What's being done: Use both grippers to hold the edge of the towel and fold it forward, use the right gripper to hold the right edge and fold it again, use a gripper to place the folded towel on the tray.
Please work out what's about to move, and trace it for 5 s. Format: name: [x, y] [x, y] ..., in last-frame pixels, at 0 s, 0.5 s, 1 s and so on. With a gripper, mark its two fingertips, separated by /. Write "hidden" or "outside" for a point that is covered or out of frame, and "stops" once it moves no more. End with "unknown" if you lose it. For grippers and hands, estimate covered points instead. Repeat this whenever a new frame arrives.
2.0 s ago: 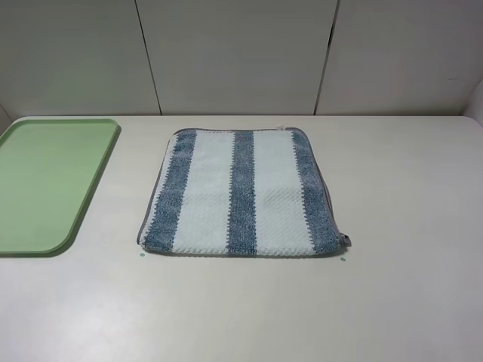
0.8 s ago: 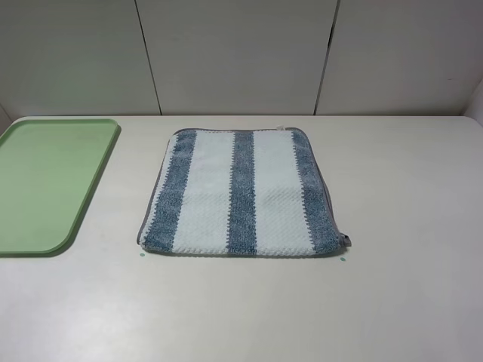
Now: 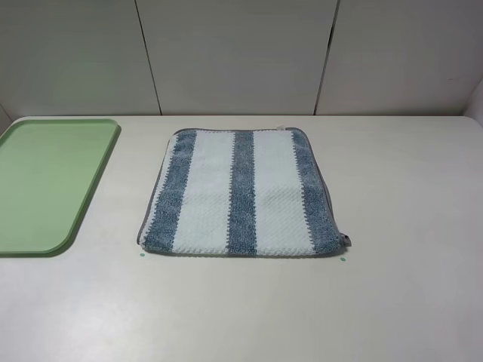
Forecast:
left gripper: outside outside outside outside [37, 219]/[14, 230] [73, 221]/[47, 233] [103, 222]/[79, 239] [129, 225]/[106, 244] [140, 235]/[114, 253] [139, 256]/[110, 274] [150, 253]/[121, 271]
right gripper: outside outside outside outside [416, 173]/[448, 188] [387, 159]/[418, 171] [369, 175]/[399, 183] [352, 190]/[383, 195] [343, 202]/[374, 206] [336, 203]/[367, 207] [326, 215]/[357, 216]

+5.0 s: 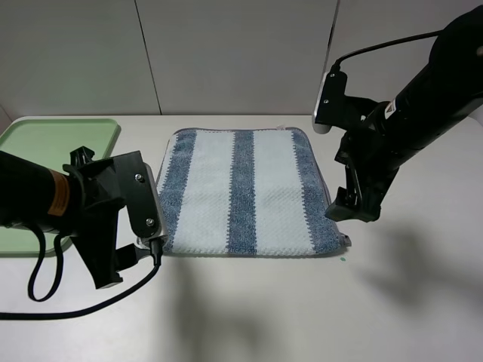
left gripper: [150, 253]/[121, 271] [158, 257]/[131, 274] [169, 259]/[146, 272] [155, 265]/[133, 277] [154, 265]/[128, 278] [153, 266]/[127, 278] [153, 267]/[126, 279] [156, 266]/[128, 278] [159, 266]/[132, 276] [159, 262]/[133, 272] [157, 255]/[135, 270]
right gripper: [326, 215]/[357, 216] [320, 217]/[352, 218] [320, 218]/[353, 219] [322, 235]/[353, 233] [325, 244]/[355, 240] [306, 269]/[337, 266] [312, 274]/[340, 270] [312, 278]/[339, 274] [308, 278]/[335, 274] stops

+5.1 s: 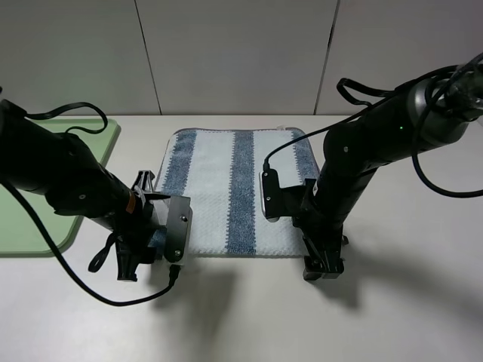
blue and white striped towel: [241, 193] [239, 195] [239, 196] [239, 197] [241, 202] [240, 205] [233, 211] [225, 222] [219, 226] [221, 219] [225, 215]
left gripper: [157, 254]/[136, 269] [151, 249]/[143, 256] [150, 249]/[143, 255] [149, 247]/[143, 253] [146, 248]/[139, 254] [138, 246]/[132, 252] [120, 248]/[113, 254] [97, 258]/[90, 264] [80, 259]/[72, 265] [85, 235]/[77, 241] [102, 218]/[95, 224]
right gripper: [305, 278]/[332, 274] [299, 265]/[324, 266] [304, 251]/[318, 255] [306, 249]/[316, 253] [312, 253]/[322, 257] [319, 251]/[329, 255] [320, 256]/[330, 260] [317, 270]/[327, 274] [316, 269]/[326, 273] [312, 228]/[322, 232] [310, 204]/[321, 208]

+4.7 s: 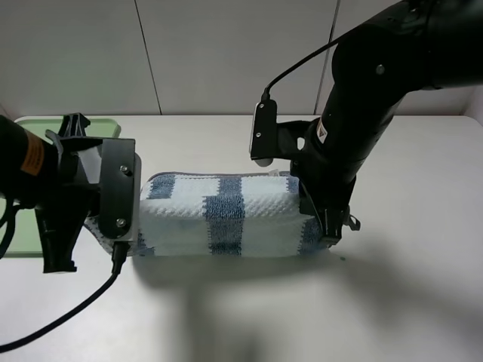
blue and white striped towel: [223, 216] [226, 214] [229, 212] [232, 206] [236, 201] stops
left gripper: [90, 222]/[83, 228] [111, 216]/[104, 222] [129, 209]/[122, 215] [137, 198]/[131, 204] [146, 188]/[140, 194] [152, 182]/[146, 189] [157, 179]/[150, 186] [164, 177]/[148, 192] [172, 165]/[153, 182] [168, 162]/[146, 178] [162, 160]/[138, 174]
right gripper: [312, 212]/[322, 216] [309, 197]/[319, 201] [307, 184]/[317, 188] [307, 175]/[317, 179] [308, 166]/[318, 170] [305, 167]/[316, 172] [301, 173]/[313, 179] [292, 178]/[311, 186] [288, 180]/[309, 188] stops

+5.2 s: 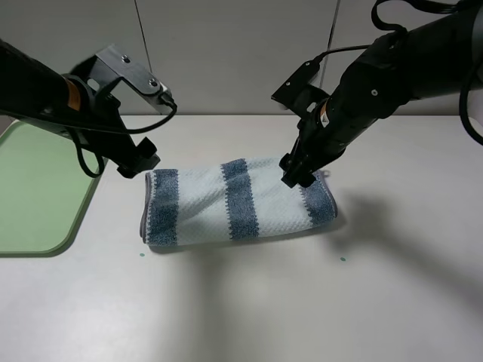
blue and white striped towel: [238, 201] [238, 201] [238, 201] [238, 201] [237, 201] [239, 201] [249, 200] [266, 203] [280, 205] [283, 205] [269, 209]
left gripper: [159, 159]/[134, 173] [112, 139]/[79, 156] [73, 136]/[32, 153] [55, 149]/[10, 166] [42, 145]/[1, 160] [41, 144]/[0, 159] [42, 142]/[0, 158] [44, 139]/[0, 156] [44, 137]/[0, 155] stops
right gripper: [284, 180]/[309, 183] [291, 167]/[325, 166] [298, 180]/[342, 172] [291, 187]/[335, 179] [290, 195]/[333, 189] [291, 195]/[326, 190] [302, 190]/[310, 188] [320, 189]/[325, 188] [333, 181]/[338, 179] [330, 172]/[335, 170] [305, 176]/[310, 174]

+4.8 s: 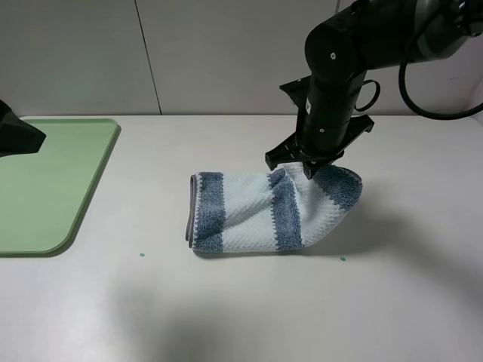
blue and white striped towel: [272, 209] [264, 208] [269, 206] [299, 199] [285, 203] [272, 206] [260, 210] stops
right gripper: [308, 178]/[313, 176] [301, 172]/[306, 171] [307, 164]/[312, 162] [334, 154]/[341, 152] [301, 158]/[322, 157] [267, 161]/[303, 162] [238, 165]/[288, 166] [266, 160]/[324, 149] [294, 149]/[357, 129] [320, 126]/[385, 103] [346, 103]/[413, 77]

